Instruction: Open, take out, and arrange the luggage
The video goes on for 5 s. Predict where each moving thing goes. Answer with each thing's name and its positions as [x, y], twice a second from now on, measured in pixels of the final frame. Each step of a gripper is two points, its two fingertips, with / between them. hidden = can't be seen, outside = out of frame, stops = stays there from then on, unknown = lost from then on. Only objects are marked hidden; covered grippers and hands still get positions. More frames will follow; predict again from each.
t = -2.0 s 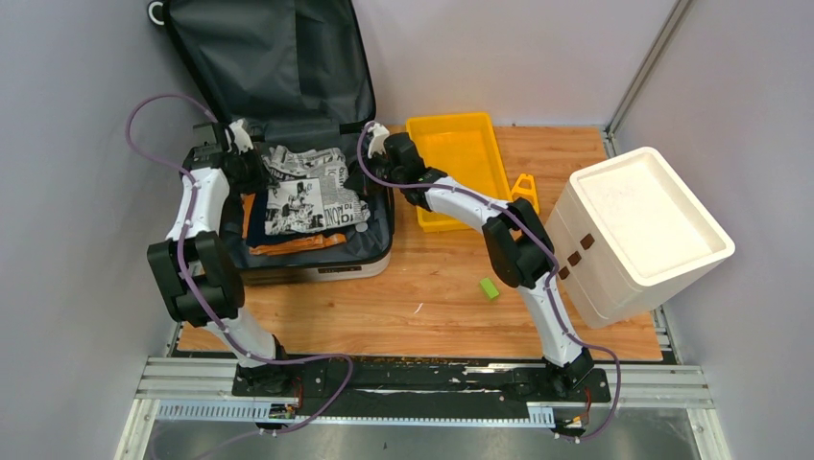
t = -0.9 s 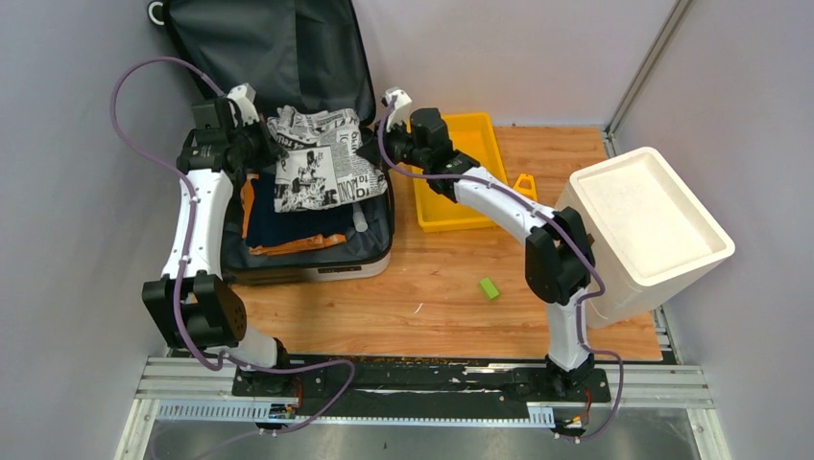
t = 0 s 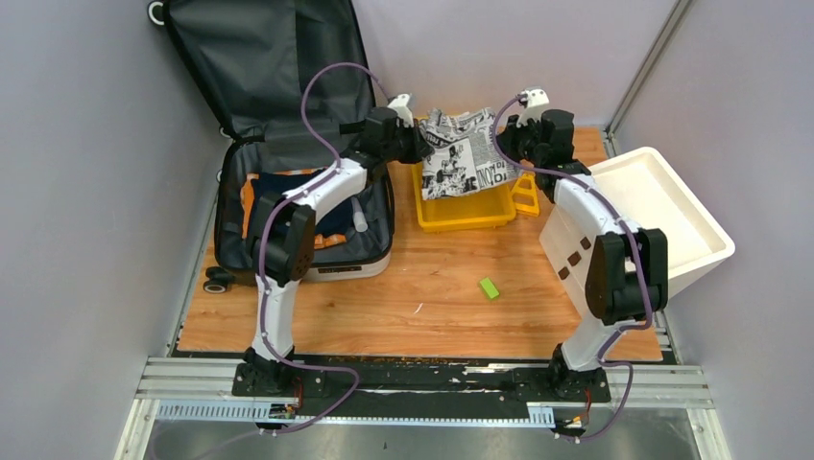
newspaper-print cloth: [467, 155] [459, 173] stops
robot's left gripper: [431, 148]/[431, 148] [427, 165]/[427, 165] [416, 157]/[428, 159] [360, 137]/[387, 146] [247, 182]/[275, 177] [251, 228]/[273, 221] [267, 234]/[269, 234] [251, 221]/[251, 221] [237, 228]/[258, 223] [236, 199]/[262, 193] [250, 202]/[274, 196]
robot's right gripper: [497, 138]/[498, 138] [489, 162]/[490, 162] [482, 160]/[491, 158] [457, 138]/[476, 136] [416, 146]/[434, 140] [405, 153]/[421, 145] [405, 153]/[421, 145] [399, 154]/[415, 148] [362, 173]/[377, 175] [323, 196]/[337, 196] [321, 197]/[339, 198]

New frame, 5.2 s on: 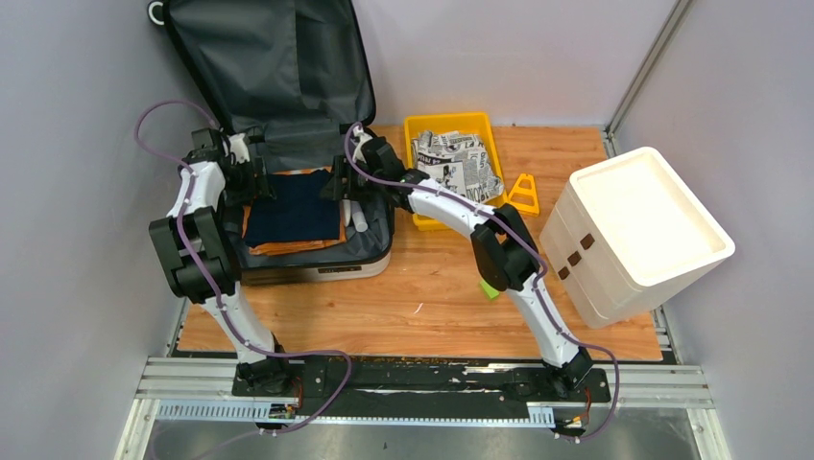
robot's left gripper: [251, 203]/[275, 197] [253, 206]/[275, 201] [269, 202]/[269, 202] [264, 194]/[264, 194] [264, 200]/[264, 200] [248, 206]/[272, 202] [267, 203]/[267, 203] [267, 201]/[267, 201] [266, 190]/[266, 190] stops
robot's right gripper: [321, 196]/[339, 196] [325, 205]/[336, 205] [328, 200]/[329, 200] [329, 184]/[329, 184] [328, 187]/[331, 186] [326, 194]/[333, 191] [320, 200]/[334, 194] [322, 191]/[323, 191] [324, 176]/[324, 176] [321, 175]/[327, 171] [317, 199]/[335, 191]

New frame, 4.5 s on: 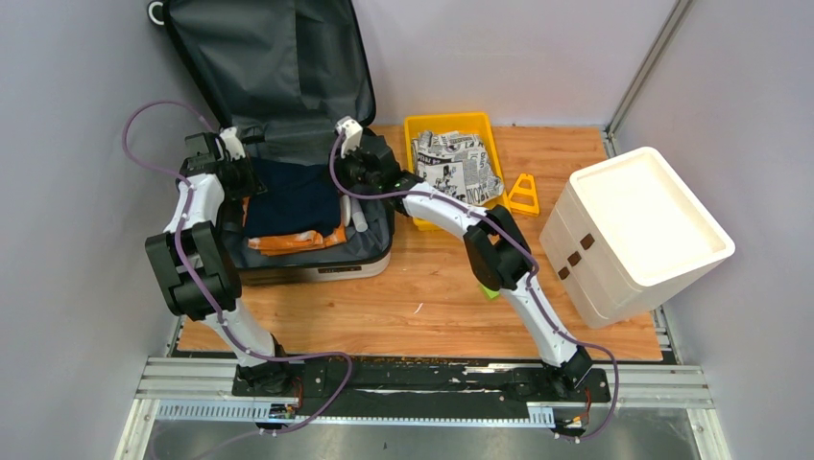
navy folded cloth: [294, 198] [294, 199] [294, 200] [293, 200] [288, 201] [286, 201] [292, 201] [304, 196] [306, 197] stops
robot's left gripper: [265, 189]/[265, 189] [264, 191]/[264, 191] [265, 190]/[265, 190] [261, 191]/[261, 191] [256, 193]/[256, 193] [252, 192]/[252, 192] [238, 195]/[262, 192] [243, 194]/[267, 189] [253, 205]/[275, 198] [264, 205]/[280, 198] [278, 198]/[278, 198]
robot's right gripper: [322, 174]/[326, 170] [317, 198]/[335, 190] [316, 203]/[328, 199] [317, 204]/[319, 203] [310, 198]/[311, 196] [305, 191]/[306, 190] [315, 185]/[316, 184] [326, 178]/[328, 177] [330, 182]/[332, 180] stops

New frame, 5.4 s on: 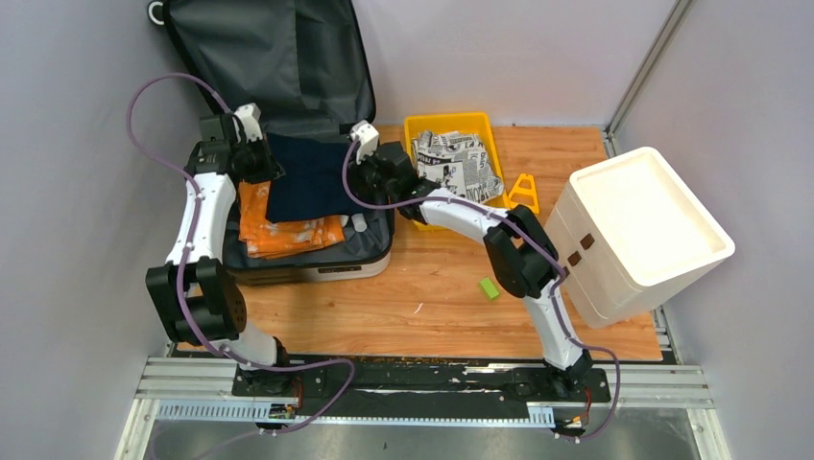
navy folded cloth: [315, 179] [386, 159] [450, 143] [457, 157] [457, 164] stops
robot's left gripper: [281, 172]/[281, 172] [327, 145]/[327, 145] [419, 135]/[419, 135] [427, 155]/[427, 155] [417, 157]/[429, 156] [437, 186]/[443, 187] [419, 177]/[433, 178] [302, 151]/[337, 148] [245, 191]/[279, 181] [236, 212]/[268, 200] [240, 215]/[271, 204]
robot's right gripper: [341, 174]/[343, 173] [383, 143]/[385, 142] [478, 138]/[480, 138] [485, 155]/[487, 155] [478, 152]/[494, 149] [472, 177]/[478, 177] [461, 168]/[480, 171] [371, 157]/[392, 158] [318, 179]/[344, 179] [312, 201]/[336, 202] [308, 207]/[332, 209]

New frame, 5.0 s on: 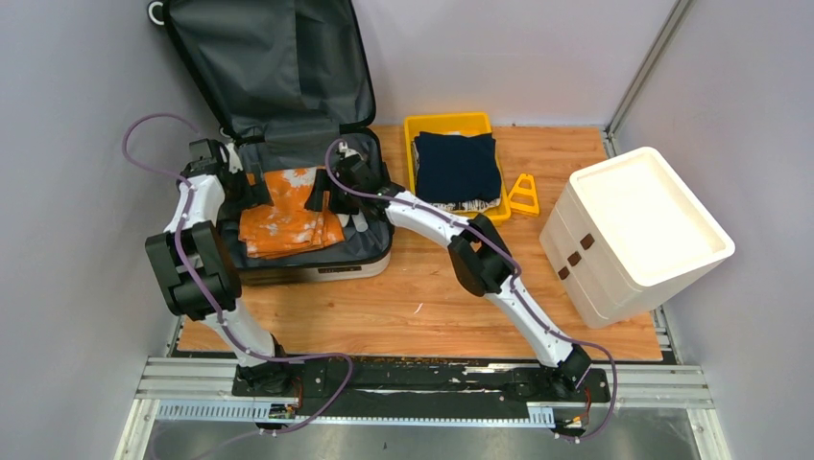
orange and white cloth: [290, 213] [290, 213] [288, 212] [287, 211] [287, 211] [287, 211] [288, 206] [290, 195] [294, 183] [319, 162] [406, 151]
robot's left gripper: [240, 215]/[270, 204] [246, 211]/[273, 200] [248, 210]/[271, 200] [244, 210]/[272, 199] [239, 211]/[266, 201] [240, 214]/[264, 207] [255, 208]/[255, 208] [254, 197]/[254, 197] [249, 182]/[249, 182] [279, 158]/[279, 158] [371, 143]/[371, 143]
robot's right gripper: [308, 207]/[332, 209] [306, 205]/[330, 207] [310, 205]/[328, 207] [322, 205]/[323, 205] [320, 205]/[321, 205] [319, 205]/[321, 205] [316, 198]/[317, 197] [315, 183]/[316, 182] [318, 172]/[319, 171] [342, 153]/[343, 152] [440, 144]/[441, 143]

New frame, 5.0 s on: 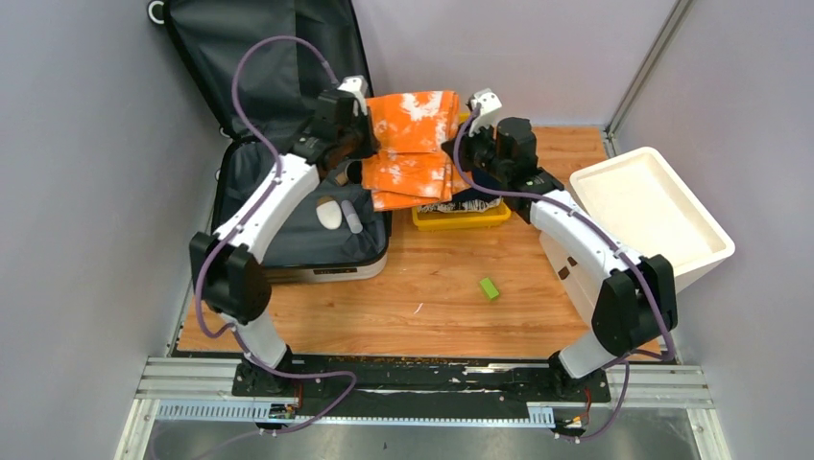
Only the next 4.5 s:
orange and white cloth: [413, 150] [448, 157] [454, 164] stops
robot's left gripper: [375, 143]/[375, 143] [422, 151]/[422, 151] [422, 157]/[423, 157] [417, 146]/[441, 149] [391, 134]/[423, 142] [347, 192]/[380, 205] [336, 212]/[368, 227] [344, 208]/[374, 228] [336, 219]/[366, 241] [331, 217]/[362, 238]
robot's right gripper: [444, 144]/[445, 143] [485, 153]/[486, 153] [484, 156]/[485, 155] [491, 151]/[506, 148] [477, 146]/[481, 146] [480, 164]/[488, 165] [532, 172]/[558, 175] [547, 236]/[569, 225] [563, 257]/[568, 237] [576, 255]/[579, 235]

